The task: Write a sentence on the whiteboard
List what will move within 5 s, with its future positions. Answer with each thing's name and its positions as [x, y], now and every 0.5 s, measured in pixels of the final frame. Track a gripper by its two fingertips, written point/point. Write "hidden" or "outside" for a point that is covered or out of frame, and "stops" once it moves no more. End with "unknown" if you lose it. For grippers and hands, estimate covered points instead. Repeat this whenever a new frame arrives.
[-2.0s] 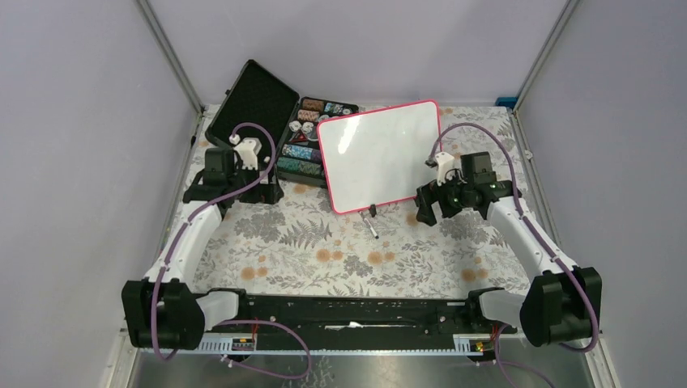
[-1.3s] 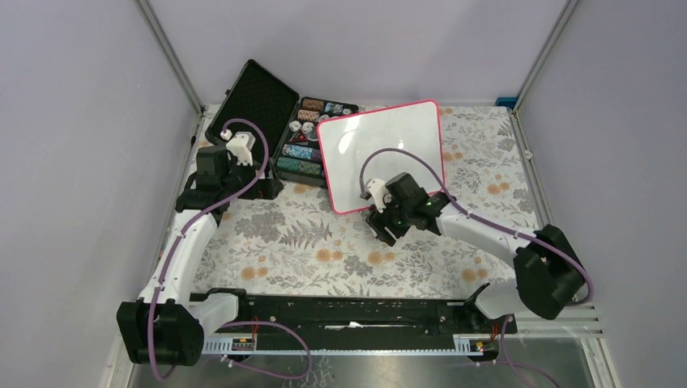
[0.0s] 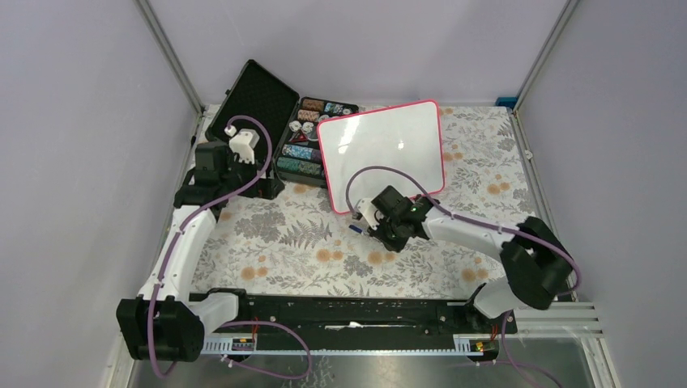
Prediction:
white marker pen: [367, 234] [345, 237] [349, 255] [350, 242] [351, 226] [352, 211] [352, 206] [352, 205] [360, 199] [369, 198] [379, 198]
blue marker cap: [355, 228] [323, 228] [326, 247] [328, 237] [331, 224] [333, 212] [335, 207] [335, 206] [307, 198] hidden hidden
robot's left gripper: [256, 181]/[284, 185] [307, 195]/[316, 219] [329, 233]/[327, 257] [325, 235]/[325, 237] [328, 219]/[329, 221] [335, 215]/[335, 217] [338, 209]/[338, 211] [339, 210]/[339, 211] [315, 200]/[315, 202] [283, 223]/[284, 224] [264, 231]/[267, 235]
robot's right gripper: [389, 247]/[390, 246] [367, 247]/[367, 246] [368, 262]/[368, 260] [369, 223]/[377, 207] [365, 218]/[368, 207] [357, 218]/[357, 213] [353, 211]/[353, 208] [352, 209]/[352, 209] [360, 200]/[360, 199] [375, 203]/[376, 203] [382, 202]/[383, 201]

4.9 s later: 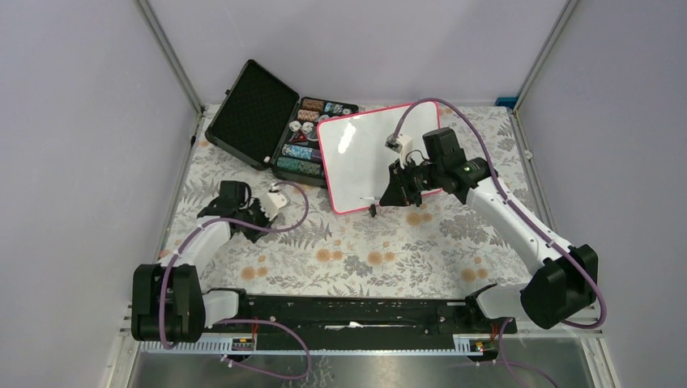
white marker pen: [379, 198] [381, 198] [367, 165] [363, 154] [360, 145] [353, 147] [351, 144] [351, 138] [354, 140] [353, 145] [349, 149]
robot's left gripper: [266, 230]/[268, 232] [263, 224]/[272, 235] [292, 174]/[304, 184] [314, 166]/[321, 170] [328, 159]/[331, 160] [330, 158]/[330, 158] [330, 159]/[330, 159] [332, 155]/[333, 156] [333, 160]/[333, 160] stops
robot's right gripper: [381, 202]/[382, 201] [383, 202]/[384, 201] [369, 169]/[370, 168] [362, 156]/[363, 155] [358, 148]/[359, 147] [351, 151]/[352, 149] [348, 146]/[349, 145] [349, 146]/[350, 145] [354, 143]/[354, 142] [355, 148]/[356, 146] [349, 153]/[350, 152]

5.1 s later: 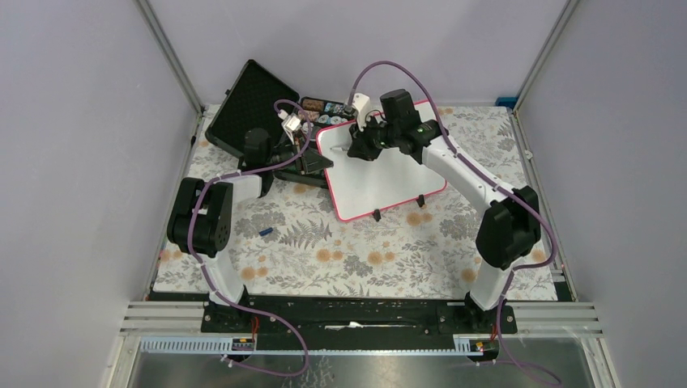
white marker pen: [349, 149] [348, 144] [352, 140] [353, 142] [355, 149] [357, 157] [355, 155] [359, 149] stops
robot's right gripper: [349, 153]/[350, 152] [347, 149]/[348, 148] [354, 142]/[355, 141] [355, 146]/[356, 144] [356, 152]/[357, 151] [358, 163]/[359, 162] [354, 161]/[355, 160] [359, 153]/[359, 152] stops

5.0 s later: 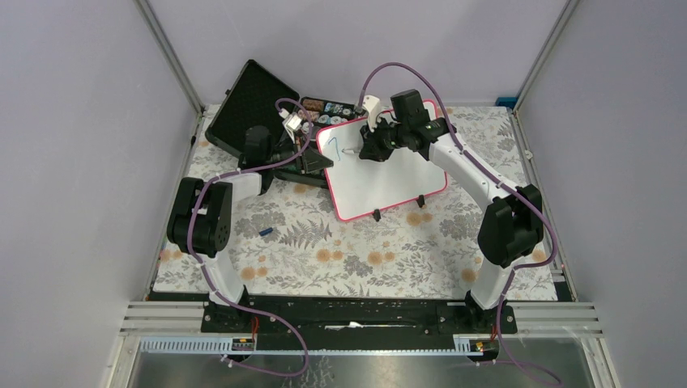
white marker pen: [361, 151] [363, 155] [365, 155] [364, 152] [363, 150] [373, 142] stops
robot's right gripper: [361, 156]/[362, 154] [364, 160]/[364, 159] [366, 159]/[366, 158] [366, 151]/[367, 150] [362, 153]/[362, 152] [377, 143]/[378, 142] [371, 148]/[372, 147] [367, 154]/[368, 153] stops

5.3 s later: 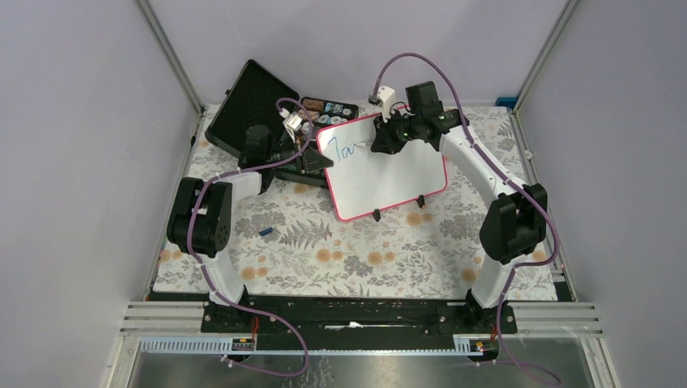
white marker pen: [372, 144] [372, 151] [372, 159] [369, 161] [366, 156] [384, 148] [396, 141] [390, 140] [387, 140] [382, 140] [379, 146]
robot's right gripper: [373, 148]/[374, 147] [373, 152]/[374, 151] [373, 163]/[374, 162] [367, 168]/[368, 167] [365, 160]/[366, 159] [384, 152]/[385, 151] [396, 147]/[397, 146] [388, 146]/[389, 145] [386, 143]/[387, 142] [384, 144]/[385, 143] [378, 147]/[379, 146]

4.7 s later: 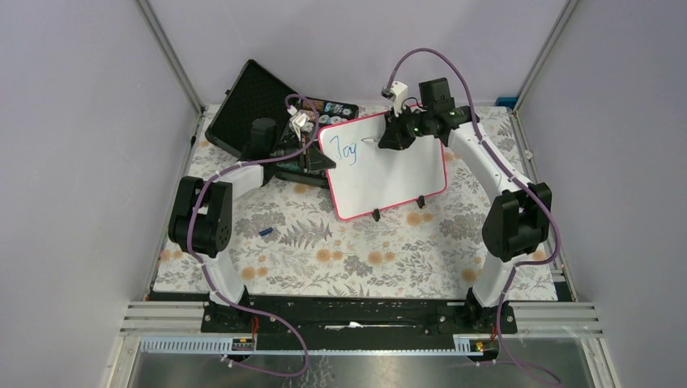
white marker pen: [380, 140] [379, 150] [381, 160] [379, 157] [377, 152] [377, 149] [380, 148] [384, 145] [388, 143] [386, 149] [383, 150]
robot's right gripper: [380, 145]/[380, 144] [378, 151]/[379, 150] [381, 164]/[381, 163] [379, 167]/[380, 166] [376, 154]/[377, 153] [376, 154]/[377, 153] [380, 152]/[381, 151] [387, 149]/[388, 148] [387, 148]/[388, 147] [385, 153]/[386, 152] [383, 154]/[384, 153]

